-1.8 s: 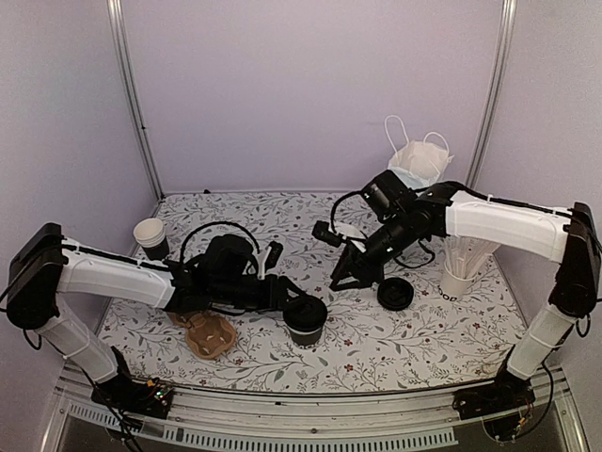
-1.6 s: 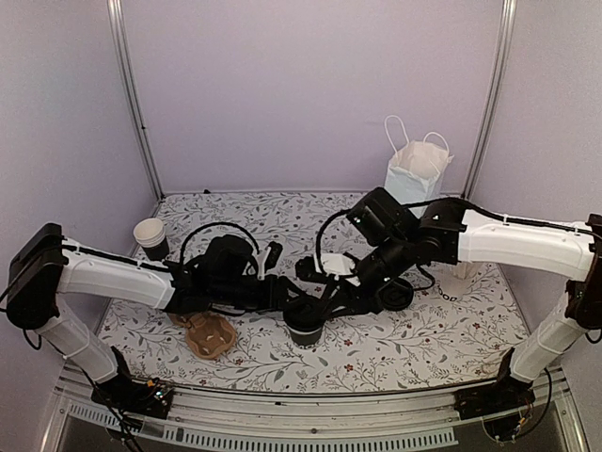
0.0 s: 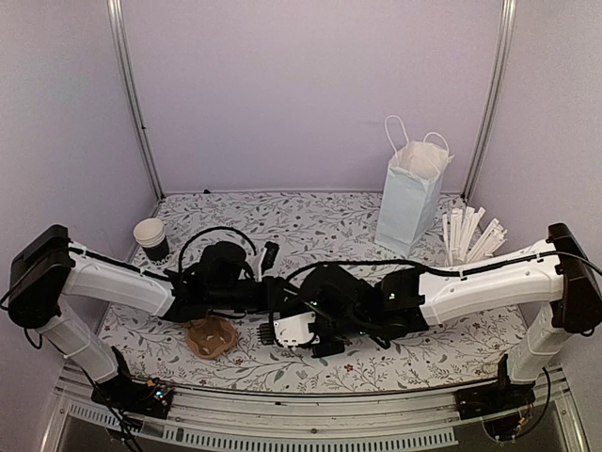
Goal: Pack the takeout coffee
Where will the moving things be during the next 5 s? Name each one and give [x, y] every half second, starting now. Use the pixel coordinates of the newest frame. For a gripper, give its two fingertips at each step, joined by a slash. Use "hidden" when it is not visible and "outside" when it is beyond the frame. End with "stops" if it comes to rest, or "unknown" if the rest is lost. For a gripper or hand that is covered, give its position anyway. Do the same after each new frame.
black lidded coffee cup: hidden hidden [303, 326] [301, 324] [301, 323] [304, 323] [307, 320] [309, 319] [313, 318] [313, 317] [315, 321]
robot's left gripper: [295, 303]/[305, 301] [292, 301]/[302, 299] [286, 300]/[301, 301] [273, 279]/[296, 278] [264, 326]/[279, 320] [275, 325]/[288, 319] [275, 321]/[288, 315] [278, 318]/[290, 313] [290, 320]/[294, 318] [286, 311]/[296, 309] [292, 297]/[309, 295]
robot's right gripper: [298, 339]/[297, 330] [295, 340]/[294, 329] [307, 350]/[301, 329] [325, 313]/[322, 294] [325, 307]/[324, 293] [322, 316]/[319, 297] [321, 315]/[319, 298] [316, 323]/[313, 294] stops

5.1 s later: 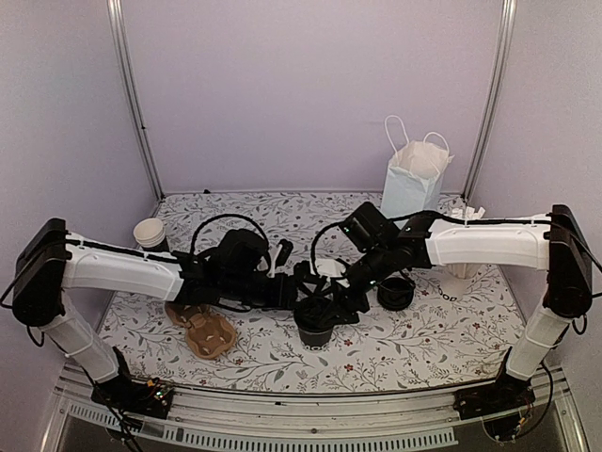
black lidded coffee cup: [315, 322] [323, 326] [331, 330] [335, 319] [339, 313] [340, 313] [340, 313] [340, 313] [340, 312] [339, 310] [337, 308]
robot's left gripper: [296, 300]/[313, 299] [309, 304]/[323, 303] [317, 309]/[328, 310] [309, 313]/[328, 315] [320, 310]/[335, 309] [321, 310]/[336, 309] [321, 309]/[336, 309] [321, 309]/[335, 309] [322, 309]/[335, 309] [321, 310]/[334, 309] [319, 305]/[332, 305]
robot's right gripper: [318, 326]/[315, 298] [324, 327]/[320, 300] [337, 333]/[333, 304] [332, 321]/[332, 292] [338, 296]/[338, 267] [354, 276]/[358, 262] [362, 315]/[366, 302] [359, 318]/[362, 307] [359, 316]/[363, 310] stops

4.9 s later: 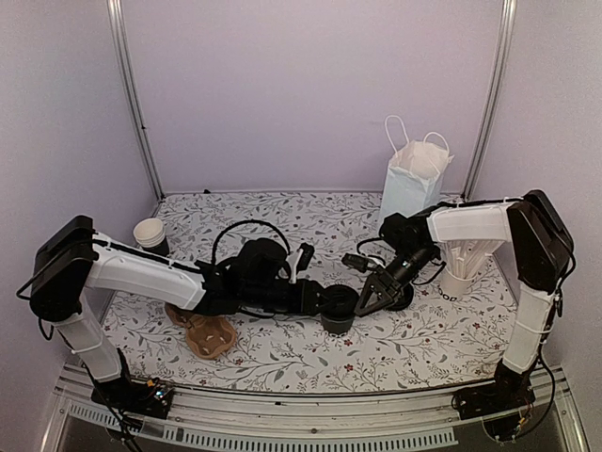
black lidded coffee cup: [338, 309] [336, 304] [334, 301] [332, 299] [330, 299] [330, 300] [330, 300] [327, 299] [282, 239] [280, 231] [282, 230]
robot's left gripper: [319, 306]/[332, 306] [318, 302]/[331, 301] [316, 300]/[329, 299] [313, 297]/[329, 296] [298, 284]/[323, 291] [308, 275]/[336, 291] [317, 282]/[342, 300] [314, 280]/[338, 296] [269, 224]/[293, 231] [266, 218]/[288, 223] [269, 210]/[291, 216]
robot's right gripper: [358, 313]/[360, 315] [357, 304]/[360, 303] [356, 300]/[359, 299] [355, 297]/[358, 297] [349, 273]/[354, 268] [355, 241]/[361, 226] [374, 232]/[379, 208] [378, 234]/[384, 209] [386, 231]/[394, 207] [387, 236]/[395, 212] [396, 202]/[408, 184]

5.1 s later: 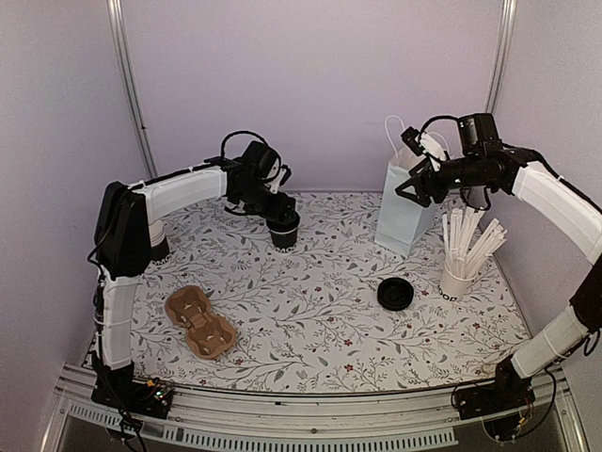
light blue paper bag: [411, 198] [411, 198] [400, 200] [383, 213] [370, 249] [365, 260] [362, 263] [361, 264] [359, 260] [348, 257] [334, 259]
black plastic lid: [395, 294] [395, 294] [395, 294] [398, 297] [405, 306] [407, 308] [407, 308] [407, 308] [409, 307] stops
robot's left gripper: [268, 212]/[293, 218] [251, 206]/[278, 213] [232, 245]/[256, 252] [213, 240]/[237, 245] [205, 239]/[230, 243] [205, 239]/[229, 243] [206, 235]/[231, 239] [205, 237]/[230, 241] [208, 239]/[233, 243] [205, 238]/[230, 241] [192, 261]/[217, 262]
robot's right gripper: [397, 191]/[411, 174] [397, 169]/[412, 155] [395, 180]/[395, 179] [350, 225]/[350, 225] [354, 242]/[354, 242] [362, 282]/[354, 263] [381, 209]/[381, 173] [373, 236]/[386, 203] [382, 214]/[384, 210] [346, 196]/[346, 195] [329, 200]/[329, 200]

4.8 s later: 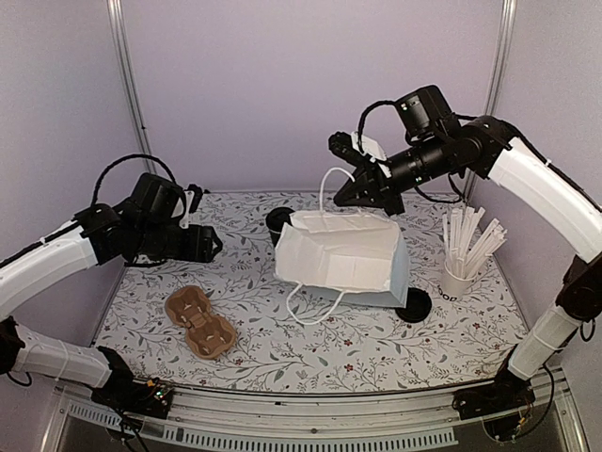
light blue paper bag: [343, 260] [314, 258] [319, 265] stops
brown cardboard cup carrier: [200, 322] [200, 322] [200, 322] [200, 320] [203, 315] [202, 311] [203, 301] [203, 283] stops
robot's left gripper: [195, 245]/[221, 246] [188, 283]/[211, 285] [188, 311]/[212, 310] [185, 331]/[208, 324] [191, 313]/[214, 307] [180, 281]/[206, 274] [207, 272]/[232, 266] [228, 264]/[252, 265] [197, 268]/[216, 273] [195, 276]/[210, 281] [198, 280]/[210, 283]
robot's right gripper: [337, 203]/[336, 202] [321, 193]/[321, 192] [319, 200]/[319, 188] [332, 206]/[332, 190] [335, 213]/[335, 197] [343, 226]/[343, 210] [343, 234]/[343, 218] [344, 231]/[344, 214] [344, 233]/[344, 216] stops

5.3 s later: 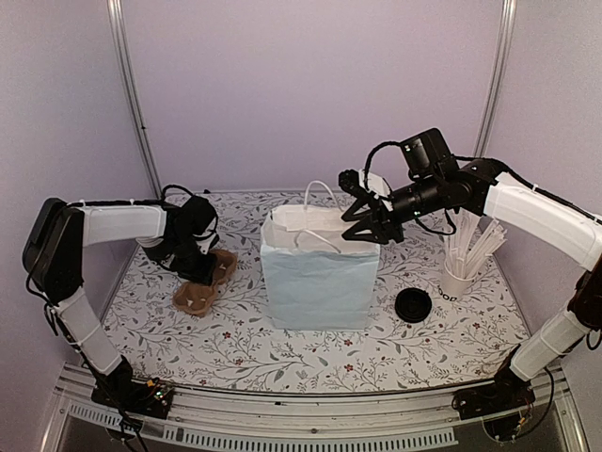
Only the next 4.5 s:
brown cardboard cup carrier: [205, 282] [206, 208] [223, 137] [277, 147] [307, 173] [316, 191] [322, 201] [325, 213] [325, 230] [323, 242]
robot's left gripper: [200, 281]/[209, 283] [195, 234]/[205, 235] [213, 141]/[220, 142] [265, 144]/[269, 151] [297, 173]/[298, 181] [310, 192]/[311, 199] [316, 204]/[317, 212] [316, 207]/[317, 216] [317, 234]/[320, 243] [313, 255]/[317, 263]
robot's right gripper: [344, 236]/[345, 219] [349, 213]/[349, 191] [351, 209]/[353, 185] [373, 204]/[376, 181] [378, 216]/[382, 195] [378, 219]/[381, 198] [377, 228]/[379, 208] [375, 228]/[377, 208] [381, 227]/[383, 205] [390, 227]/[393, 204]

